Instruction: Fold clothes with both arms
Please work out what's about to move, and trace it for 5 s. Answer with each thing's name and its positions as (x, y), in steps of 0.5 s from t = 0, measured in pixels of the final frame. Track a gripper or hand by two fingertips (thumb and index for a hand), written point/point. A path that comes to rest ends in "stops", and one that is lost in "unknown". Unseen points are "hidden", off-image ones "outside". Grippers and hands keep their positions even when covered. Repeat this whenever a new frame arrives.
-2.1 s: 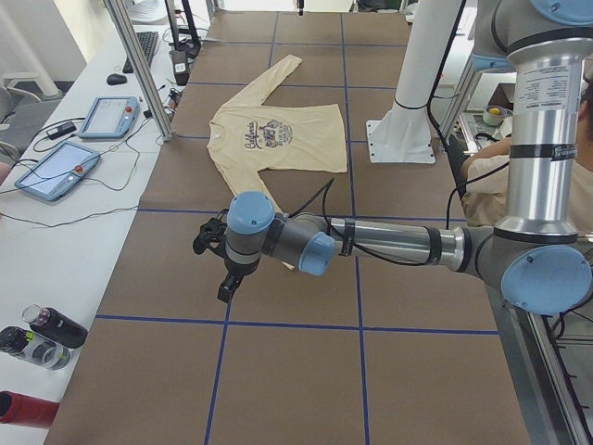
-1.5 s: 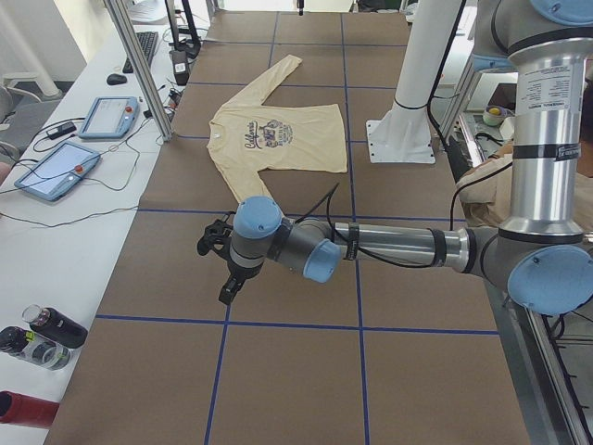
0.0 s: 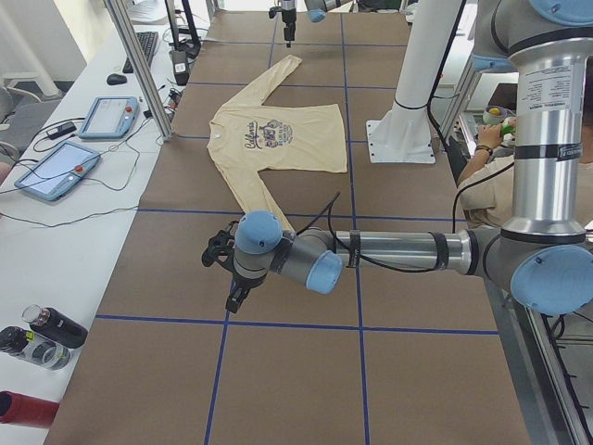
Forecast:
robot's right gripper: (290, 47)/(293, 40) (291, 57)/(296, 51) (290, 59)/(296, 53) (290, 59)/(295, 54) (292, 59)/(293, 57) (291, 56)/(291, 56) (283, 54)/(283, 54) (262, 67)/(262, 67) (252, 82)/(253, 82) (246, 111)/(246, 111) (253, 137)/(253, 137)

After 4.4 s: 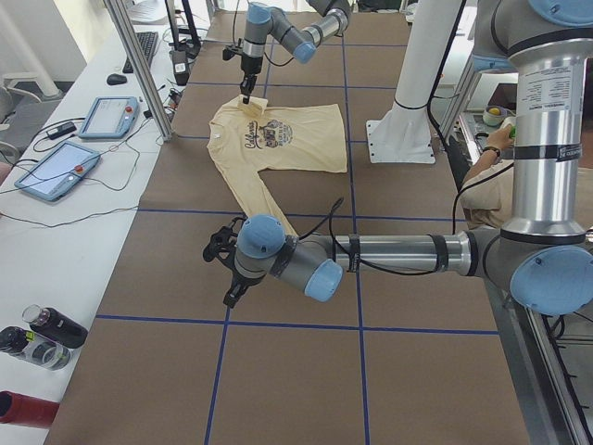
robot's left gripper: (234, 298)/(253, 271) (233, 297)/(253, 270) (233, 297)/(253, 270) (232, 292)/(251, 265) (256, 267)/(267, 240) (286, 270)/(293, 244) (295, 273)/(301, 252) (295, 273)/(300, 255) (287, 271)/(292, 255) stops
robot's right gripper: (246, 103)/(247, 103) (251, 133)/(251, 132) (256, 148)/(256, 146) (254, 151)/(258, 142) (267, 131)/(272, 122) (277, 107)/(282, 100) (282, 96)/(287, 89) (287, 89)/(292, 82) stops

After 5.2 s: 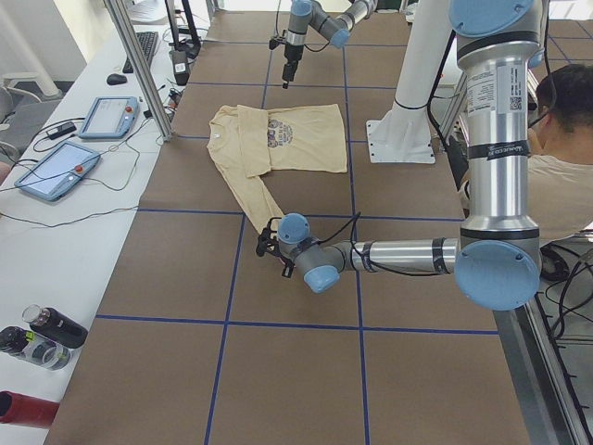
pale yellow long-sleeved shirt: (270, 150) (270, 148) (270, 145) (270, 142) (272, 138) stops
hand on the left: outside outside (512, 118)/(510, 112) outside outside outside outside (491, 161)/(495, 158) (482, 156)/(482, 152) (472, 151)/(468, 146) (465, 146)/(459, 141)
hand on the right: outside outside (503, 115)/(504, 109) (501, 126)/(501, 121) (498, 145)/(496, 142) (498, 153)/(495, 150) (500, 154)/(497, 151) (502, 155)/(499, 151) (500, 157)/(497, 153) (497, 159)/(494, 155) (496, 160)/(493, 156)
robot's left gripper: (291, 266)/(291, 264) (284, 225)/(284, 225) (261, 144)/(261, 144) (252, 101)/(252, 101) (246, 81)/(246, 81) (246, 78)/(246, 78) (246, 81)/(245, 76) (253, 83)/(249, 64) (262, 92)/(258, 71) (267, 95)/(263, 73) (266, 95)/(262, 72)
robot's right gripper: (285, 88)/(291, 81) (287, 80)/(292, 73) (285, 65)/(288, 57) (280, 55)/(282, 45) (278, 54)/(280, 44) (277, 55)/(279, 44) (277, 55)/(279, 45) (278, 61)/(283, 53) (289, 79)/(298, 76) (315, 98)/(327, 96) (329, 104)/(339, 102)

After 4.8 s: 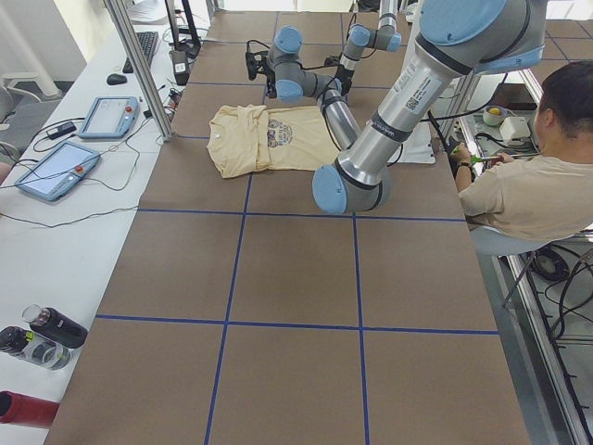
robot's left gripper: (268, 95)/(264, 73) (266, 94)/(262, 71) (266, 95)/(262, 73) (267, 99)/(263, 77) (268, 103)/(264, 81) (287, 119)/(282, 98) (321, 149)/(314, 130) (344, 163)/(336, 148) (355, 168)/(347, 155) stops
robot's right gripper: (327, 104)/(338, 101) (329, 104)/(339, 101) (330, 105)/(340, 102) (331, 107)/(339, 104) (334, 105)/(335, 105) (337, 98)/(337, 98) (347, 92)/(347, 92) stops

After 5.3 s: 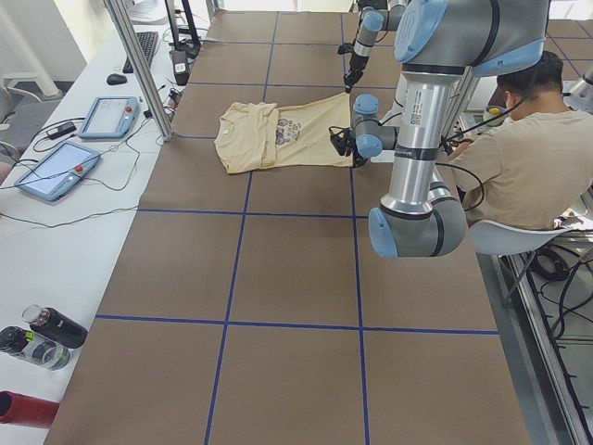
robot's left gripper: (355, 167)/(348, 156) (353, 167)/(346, 157) (351, 166)/(347, 160) (348, 162)/(348, 162) (353, 147)/(353, 147) (361, 141)/(361, 141) (368, 141)/(368, 141) (347, 138)/(347, 138) (316, 136)/(316, 136) (295, 137)/(295, 137) (266, 145)/(266, 144)
robot's right gripper: (347, 92)/(347, 92) (347, 92)/(347, 92) (347, 93)/(347, 93) (347, 93)/(347, 93) (347, 90)/(347, 90) (356, 89)/(356, 89) (363, 87)/(363, 87) (340, 86)/(340, 86) (301, 74)/(301, 74) (277, 72)/(277, 72) (259, 84)/(260, 84)

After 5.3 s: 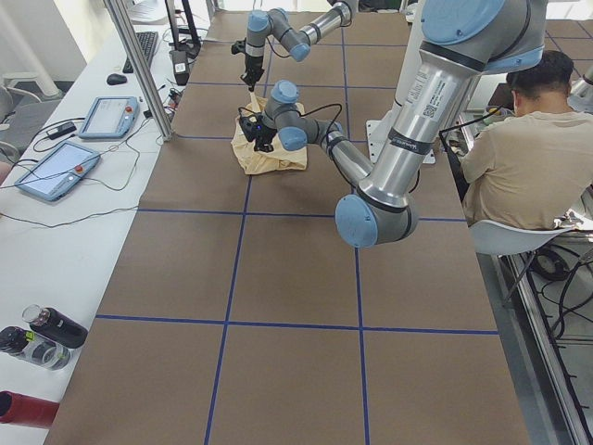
pale yellow long-sleeved shirt: (270, 137) (270, 137) (270, 137) (270, 137) (270, 137) (270, 137) (270, 137) (270, 137) (270, 137) (270, 137) (294, 126)
robot's left gripper: (256, 150)/(256, 150) (250, 157)/(250, 157) (246, 161)/(246, 161) (245, 166)/(243, 161) (243, 159)/(240, 152) (243, 147)/(240, 139) (243, 148)/(240, 140) (242, 151)/(239, 144) (240, 155)/(237, 147) (240, 157)/(238, 150) (245, 145)/(242, 137)
robot's right gripper: (252, 91)/(252, 91) (251, 95)/(251, 95) (251, 96)/(251, 96) (245, 99)/(249, 97) (242, 100)/(250, 94) (254, 90)/(263, 86) (281, 99)/(290, 96) (291, 105)/(300, 102) (293, 106)/(300, 104) (297, 104)/(298, 104) (322, 91)/(323, 91)

